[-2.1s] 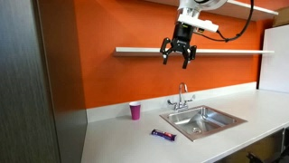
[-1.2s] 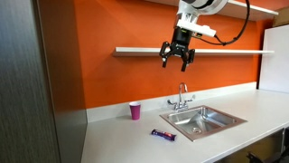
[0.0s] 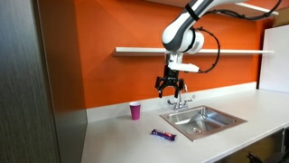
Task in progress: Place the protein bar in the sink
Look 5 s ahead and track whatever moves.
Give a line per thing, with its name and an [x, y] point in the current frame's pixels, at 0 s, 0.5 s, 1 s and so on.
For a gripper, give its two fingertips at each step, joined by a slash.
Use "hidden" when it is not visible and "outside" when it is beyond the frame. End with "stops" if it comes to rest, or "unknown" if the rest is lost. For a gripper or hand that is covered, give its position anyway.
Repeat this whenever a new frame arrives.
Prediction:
gripper: [175, 97]/[161, 97] [175, 109]/[161, 110] [173, 120]/[159, 122] [171, 127]/[158, 130] [169, 127]/[157, 131] [169, 127]/[157, 130] [170, 126]/[160, 130] [169, 126]/[161, 131] [167, 124]/[159, 129] [167, 126]/[159, 132] [167, 129]/[160, 135]

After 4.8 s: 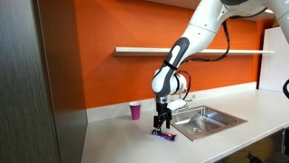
purple protein bar: [163, 135] [163, 135] [163, 135] [164, 135] [164, 135] [163, 133] [160, 124] [158, 115] [169, 114] [181, 114] [191, 114]
gripper: [167, 128]/[160, 134] [167, 130]/[160, 137] [167, 132]/[160, 138] [167, 133]/[160, 138] [165, 134]/[162, 136] [165, 134]/[162, 136] [161, 123]/[157, 125] [160, 114]/[156, 115] [170, 113]/[166, 114] [183, 113]/[179, 114] [192, 113]/[188, 113]

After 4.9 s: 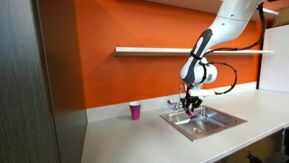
purple protein bar: [190, 113] [195, 117] [195, 122] [194, 127] [194, 130] [193, 133] [194, 135] stops
gripper: [191, 113]/[187, 113] [197, 116]/[192, 116] [197, 121]/[193, 121] [196, 127]/[191, 126] [195, 131]/[190, 131] [195, 134]/[190, 134] [196, 136]/[191, 136] [196, 137]/[191, 137] [196, 137]/[191, 137] [198, 135]/[188, 135] [196, 127]/[184, 126]

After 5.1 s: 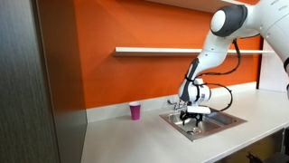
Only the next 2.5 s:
gripper: [196, 126]/[184, 125] [194, 118]/[182, 118] [190, 112]/[178, 112] [188, 109]/[175, 109] [188, 108]/[175, 108] [191, 108]/[176, 107]

